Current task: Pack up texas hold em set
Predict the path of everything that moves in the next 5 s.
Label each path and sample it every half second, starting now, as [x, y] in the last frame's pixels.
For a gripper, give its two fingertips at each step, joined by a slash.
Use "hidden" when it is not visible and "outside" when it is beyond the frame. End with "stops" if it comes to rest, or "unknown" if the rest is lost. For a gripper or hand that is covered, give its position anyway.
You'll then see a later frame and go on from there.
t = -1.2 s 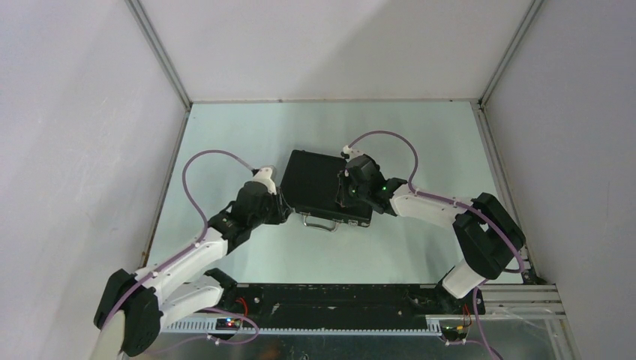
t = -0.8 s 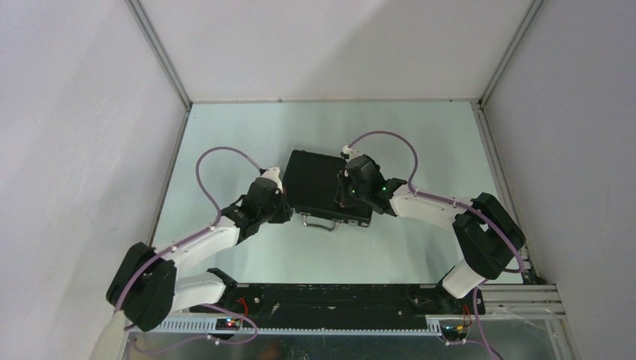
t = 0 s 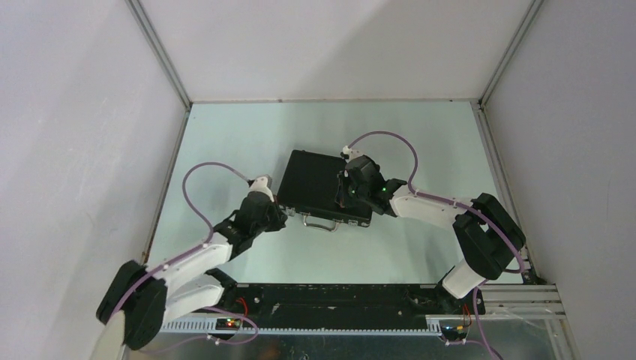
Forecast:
robot's left gripper: [286, 216]/[286, 216] [289, 218]/[289, 218] [285, 211]/[285, 211] [284, 222]/[284, 222] [287, 221]/[287, 221] [291, 216]/[291, 216] [302, 213]/[302, 213] [278, 213]/[285, 211] [281, 213]/[288, 212] [279, 211]/[285, 210] [254, 199]/[275, 195]
robot's right gripper: [336, 200]/[336, 200] [336, 200]/[336, 200] [337, 200]/[337, 200] [338, 200]/[339, 200] [329, 148]/[329, 148] [318, 154]/[318, 154] [322, 153]/[322, 153] [324, 155]/[324, 155] [324, 155]/[324, 155] [328, 155]/[328, 155] [355, 167]/[358, 167]

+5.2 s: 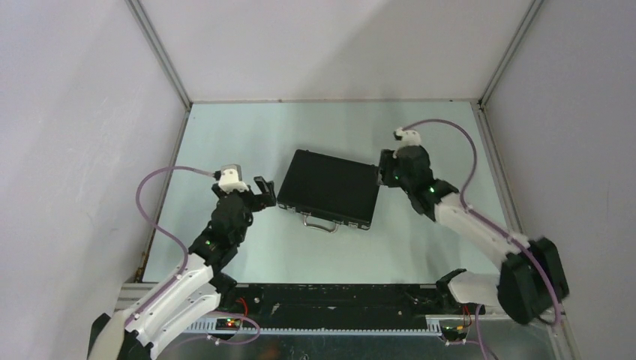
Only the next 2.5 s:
robot's left gripper: [243, 185]/[270, 181] [212, 177]/[241, 170] [207, 182]/[233, 173] stops
robot's right gripper: [377, 170]/[391, 170] [415, 165]/[444, 168] [421, 174]/[450, 175] stops

